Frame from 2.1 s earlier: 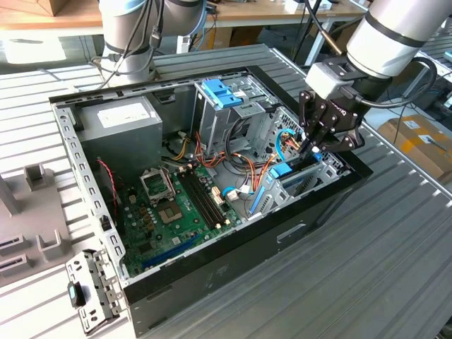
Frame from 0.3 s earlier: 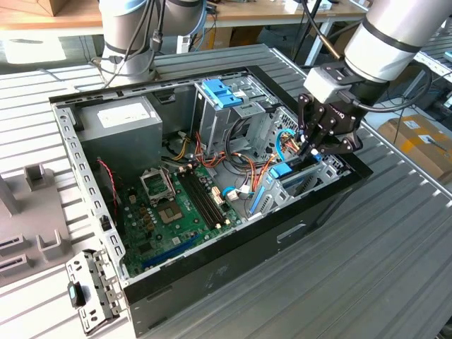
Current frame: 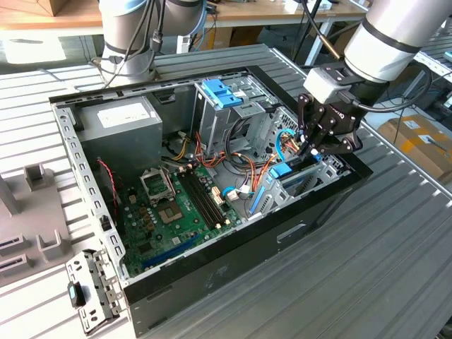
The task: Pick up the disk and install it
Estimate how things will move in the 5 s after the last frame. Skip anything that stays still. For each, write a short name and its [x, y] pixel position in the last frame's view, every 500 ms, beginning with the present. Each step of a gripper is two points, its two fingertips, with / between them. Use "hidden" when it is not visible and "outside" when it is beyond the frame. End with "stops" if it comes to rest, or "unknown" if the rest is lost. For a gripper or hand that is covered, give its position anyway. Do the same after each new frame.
gripper: [303, 154]/[305, 156] [303, 154]/[305, 157] [300, 149]/[309, 160] [301, 149]/[310, 159] [305, 142]/[314, 153] [308, 146]/[310, 149] [313, 146]/[313, 147] [320, 142]/[320, 142] [324, 138]/[324, 138] stops

